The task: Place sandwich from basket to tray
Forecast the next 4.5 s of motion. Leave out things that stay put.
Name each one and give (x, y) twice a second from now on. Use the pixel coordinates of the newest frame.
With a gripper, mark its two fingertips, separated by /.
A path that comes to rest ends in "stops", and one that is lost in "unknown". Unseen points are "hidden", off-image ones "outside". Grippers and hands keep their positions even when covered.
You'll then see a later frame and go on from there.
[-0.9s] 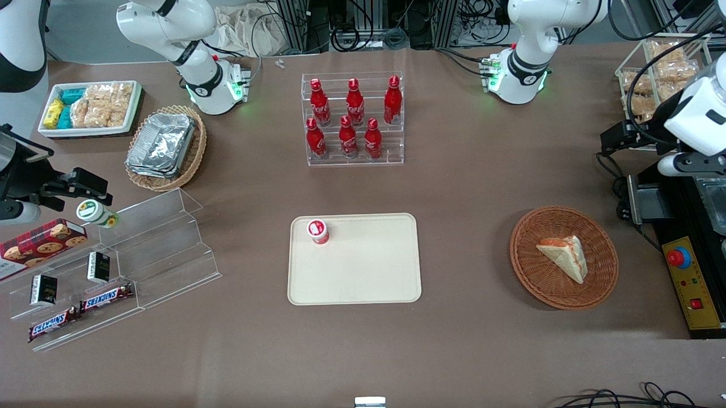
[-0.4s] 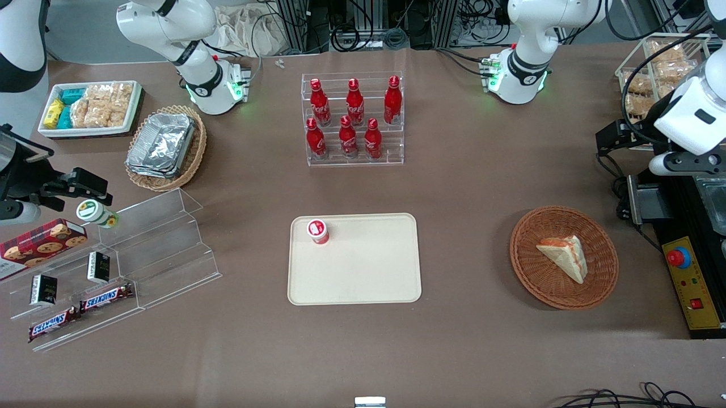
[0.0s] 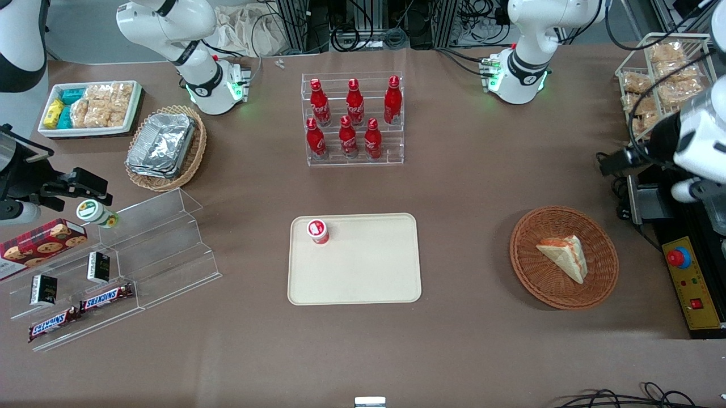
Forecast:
triangular sandwich: (566, 255) (566, 255) (566, 255) (568, 253) (549, 242) (511, 221) (440, 232) (405, 253) (399, 258) (399, 258)
gripper: (604, 177)/(646, 164) (588, 234)/(613, 211) (569, 252)/(589, 229) (564, 253)/(577, 239) (579, 239)/(586, 231) (531, 204)/(539, 202) (432, 214)/(439, 215) (400, 242)/(406, 242) (391, 249)/(416, 249) (416, 233)/(454, 227)

